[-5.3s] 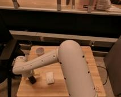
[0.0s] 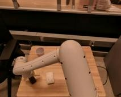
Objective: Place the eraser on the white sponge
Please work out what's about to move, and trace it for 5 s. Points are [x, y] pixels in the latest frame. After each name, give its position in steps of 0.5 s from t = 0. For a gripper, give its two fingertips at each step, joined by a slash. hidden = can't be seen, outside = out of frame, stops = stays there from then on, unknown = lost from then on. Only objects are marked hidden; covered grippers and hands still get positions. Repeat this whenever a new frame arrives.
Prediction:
robot's right gripper: [39, 76]/[26, 81] [39, 76]/[26, 81] [39, 76]/[26, 81] [39, 76]/[26, 81] [39, 77]/[26, 82] [39, 77]/[26, 82] [39, 77]/[25, 82] [36, 79]/[27, 82] [32, 80]/[31, 81] [32, 79]/[31, 79] [33, 78]/[32, 78]

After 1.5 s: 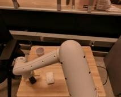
black eraser: [32, 80] [32, 80] [32, 80] [32, 80] [32, 80] [31, 80] [32, 79] [33, 78] [36, 77] [39, 76] [42, 76]
robot's right gripper: [39, 76]/[26, 81] [39, 77]/[26, 82] [39, 77]/[26, 82] [39, 77]/[25, 82] [36, 79]/[27, 82] [32, 80]/[31, 81] [32, 79]/[31, 79] [33, 78]/[32, 78] [35, 77]/[34, 77] [38, 76]/[37, 76] [43, 75]/[42, 75]

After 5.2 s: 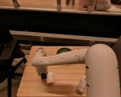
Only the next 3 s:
black eraser: [44, 75] [46, 75] [47, 75] [47, 75] stops
robot's right gripper: [44, 75]/[43, 75] [46, 75]/[45, 75] [47, 74]/[46, 75] [47, 74]/[46, 74] [49, 74]/[45, 75] [54, 73]/[42, 75] [55, 73]/[42, 75]

